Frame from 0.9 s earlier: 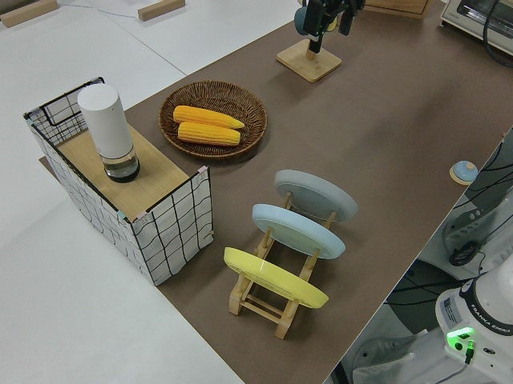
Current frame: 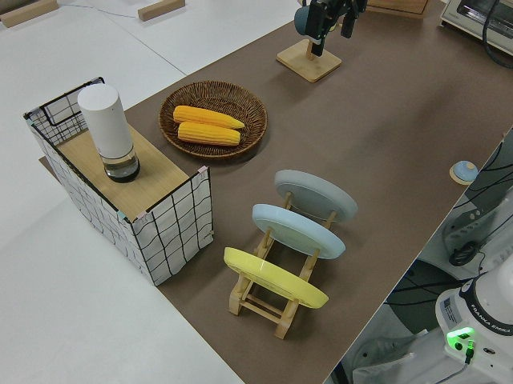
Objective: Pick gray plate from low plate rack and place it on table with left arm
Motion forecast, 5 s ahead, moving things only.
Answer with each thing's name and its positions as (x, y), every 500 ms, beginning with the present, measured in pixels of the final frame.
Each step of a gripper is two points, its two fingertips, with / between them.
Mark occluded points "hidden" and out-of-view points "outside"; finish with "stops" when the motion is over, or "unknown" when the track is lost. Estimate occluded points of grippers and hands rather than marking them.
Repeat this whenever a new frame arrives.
gray plate: (316, 196) (316, 196) (316, 196) (316, 196) (316, 196) (316, 196) (316, 196) (316, 196) (316, 196) (322, 184) (330, 168)
black robot gripper: (317, 54)/(346, 36) (326, 64)/(355, 45) (336, 82)/(363, 62) (331, 108)/(357, 88) (317, 141)/(341, 119) (303, 174)/(325, 150) (300, 187)/(317, 166) (303, 189)/(314, 175) (305, 192)/(310, 185) (311, 180)/(314, 175) (318, 163)/(321, 157)

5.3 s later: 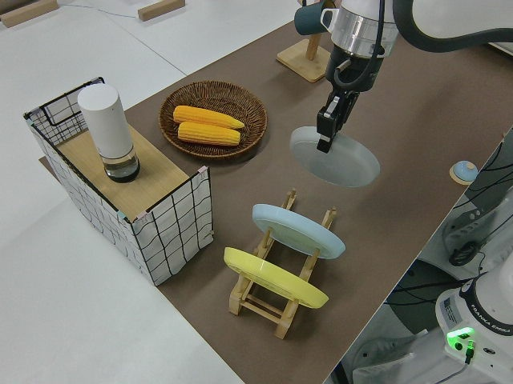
gray plate: (335, 157) (346, 143) (356, 129) (363, 119) hidden hidden hidden (348, 158) stops
black robot gripper: (322, 151)/(325, 146) (330, 141)/(333, 135) (338, 131)/(341, 125) (341, 130)/(344, 123) (334, 147)/(336, 140) (330, 155)/(333, 148) (329, 160)/(332, 152) (327, 165)/(331, 156) (324, 143)/(336, 129) (320, 114)/(343, 95) (320, 85)/(349, 65)

